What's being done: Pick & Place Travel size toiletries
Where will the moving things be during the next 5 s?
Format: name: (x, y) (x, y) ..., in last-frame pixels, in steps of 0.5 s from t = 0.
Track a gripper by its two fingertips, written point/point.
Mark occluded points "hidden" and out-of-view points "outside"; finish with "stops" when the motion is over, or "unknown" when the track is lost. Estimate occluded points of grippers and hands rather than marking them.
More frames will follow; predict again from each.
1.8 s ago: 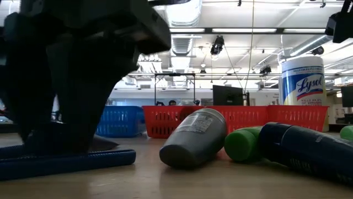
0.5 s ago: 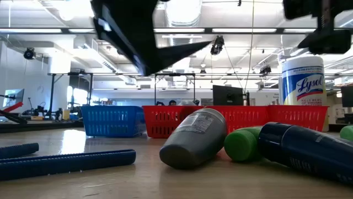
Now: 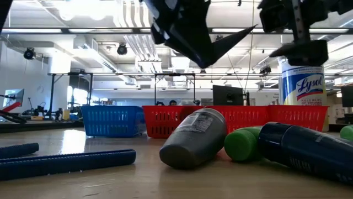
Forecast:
dark blue squeeze tube: (223, 46) (223, 50) (222, 51) (220, 57) (242, 71) (270, 85) (283, 91) hidden hidden hidden hidden
robot's left gripper: (206, 65)/(212, 62) (207, 66)/(213, 65) (207, 67)/(213, 65) (201, 67)/(209, 65) (146, 56)/(156, 51) (136, 67)/(144, 65) (135, 71)/(143, 69) (151, 73)/(151, 64) (239, 85)/(250, 73) (226, 111)/(249, 105) (159, 96)/(164, 92)
robot's right gripper: (258, 12)/(271, 56) (238, 19)/(248, 49) (238, 37)/(240, 41) (237, 44)/(237, 44) (248, 74)/(248, 74) (288, 78)/(288, 78) (290, 94)/(291, 94) (299, 86)/(307, 88) (324, 63)/(324, 75) outside/(343, 77) outside

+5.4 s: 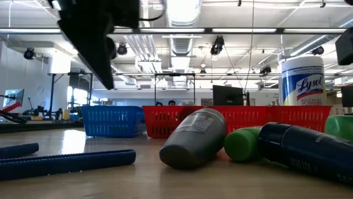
small green bottle: (346, 129) (324, 137) (321, 138) (313, 131) (290, 99) (253, 72) (216, 44) (174, 29) (124, 61) (100, 94) (110, 126)
robot's left gripper: (113, 87)/(110, 79) (87, 83)/(82, 76) (84, 86)/(79, 80) (87, 87)/(82, 81) (122, 60)/(109, 57) (173, 26)/(165, 39) (193, 22)/(188, 35) (183, 35)/(181, 40) (116, 66)/(119, 65) (97, 97)/(104, 96) (95, 103)/(108, 101)
robot's right gripper: outside outside/(343, 139) (342, 127)/(306, 124) (331, 154)/(304, 150) (280, 81)/(275, 89) (219, 31)/(218, 44) (199, 16)/(199, 31) (195, 20)/(196, 41) (207, 35)/(217, 49) (208, 37)/(222, 48) (246, 38)/(244, 55)

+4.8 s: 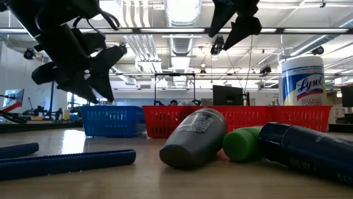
small green bottle: (248, 144) (248, 144) (248, 144) (233, 118) (196, 54) (179, 31) (175, 31) (162, 36) (130, 58) (108, 87) (113, 114)
gray bottle: (194, 138) (194, 138) (194, 138) (189, 138) (178, 137) (172, 137) stops
robot's left gripper: (99, 102)/(113, 99) (100, 82)/(89, 81) (94, 68)/(84, 58) (86, 66)/(73, 58) (146, 37)/(131, 53) (174, 25)/(167, 38) (177, 18)/(171, 29) (172, 27)/(168, 33) (131, 51)/(135, 53) (110, 84)/(117, 81) (108, 98)/(126, 93)
robot's right gripper: (212, 38)/(225, 50) (303, 72)/(264, 84) (303, 143)/(247, 139) (287, 138)/(266, 139) (206, 40)/(201, 55) (192, 32)/(189, 46) (189, 33)/(186, 47) (184, 27)/(181, 44) (196, 39)/(201, 49) (205, 40)/(218, 49) (213, 48)/(225, 56)

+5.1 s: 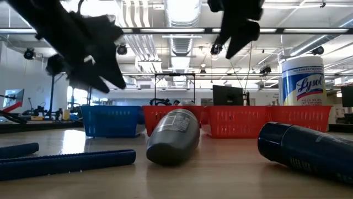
blue disposable razor: hidden hidden hidden hidden hidden (251, 71) (231, 104) (231, 131) stops
blue disposable razor: (12, 151) (12, 151) (12, 151) (12, 151) (12, 151) (12, 151) (12, 151) (12, 151) (12, 151) (45, 123) (126, 52)
blue disposable razor: (61, 164) (61, 164) (61, 164) (61, 164) (61, 164) (61, 164) (61, 164) (58, 165) (47, 169) (36, 171) (36, 171)
robot's left gripper: (109, 92)/(125, 87) (93, 73)/(69, 65) (89, 83)/(63, 81) (90, 83)/(62, 81) (90, 83)/(62, 81) (87, 83)/(54, 82) (43, 120)/(30, 107) outside/(15, 92) outside outside (124, 55)/(124, 54)
robot's right gripper: (222, 45)/(229, 58) outside/(336, 99) outside outside outside (236, 78)/(239, 80) (221, 91)/(232, 97) (241, 80)/(258, 85) (246, 76)/(261, 80) (259, 59)/(266, 68) (220, 18)/(225, 44)

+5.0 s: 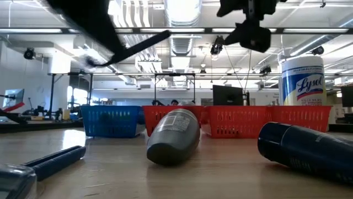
blue disposable razor: (126, 52) (137, 3) hidden (168, 13) (207, 67) (228, 111) (229, 130) stops
blue disposable razor: (36, 171) (36, 171) (36, 171) (36, 171) (36, 171) (36, 171) (36, 171) (35, 171) (68, 112) (100, 53) (127, 5)
robot's left gripper: (124, 55)/(124, 54) outside outside outside (154, 23)/outside (90, 87)/(117, 56) (65, 127)/(120, 101) outside (60, 164)/(62, 165) (149, 11)/(150, 8) (138, 5)/(139, 3)
robot's right gripper: (220, 18)/(225, 44) outside/(186, 7) outside/(169, 1) outside (209, 71)/(210, 72) (231, 113)/(237, 114) (232, 77)/(245, 83) (247, 64)/(259, 73) (240, 40)/(245, 56) outside/(200, 20) outside/(151, 20)

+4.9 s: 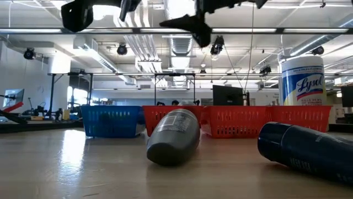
gray bottle: (174, 137) (174, 137) (174, 137) (174, 137) (174, 137) (174, 137) (169, 137) (151, 106) (159, 79) (165, 113) (166, 113)
blue disposable razor: (126, 5) (133, 5) (163, 16) (221, 79) (234, 121) (234, 129) stops
robot's left gripper: (135, 7)/(136, 4) (140, 2)/outside outside (157, 17)/outside (159, 63)/(191, 25) (134, 115)/(186, 96) (153, 146)/(207, 138) (157, 106)/(187, 99) (155, 88)/(172, 85) (163, 88)/(194, 77) (144, 44)/(165, 15)
robot's right gripper: outside/(160, 23) outside/(141, 12) (154, 12)/(155, 14) (211, 83)/(212, 84) (223, 100)/(233, 106) (241, 71)/(256, 83) (252, 64)/(266, 79) (256, 66)/(268, 78) (256, 56)/(269, 70) (296, 32)/(303, 67) (288, 87)/(313, 117)

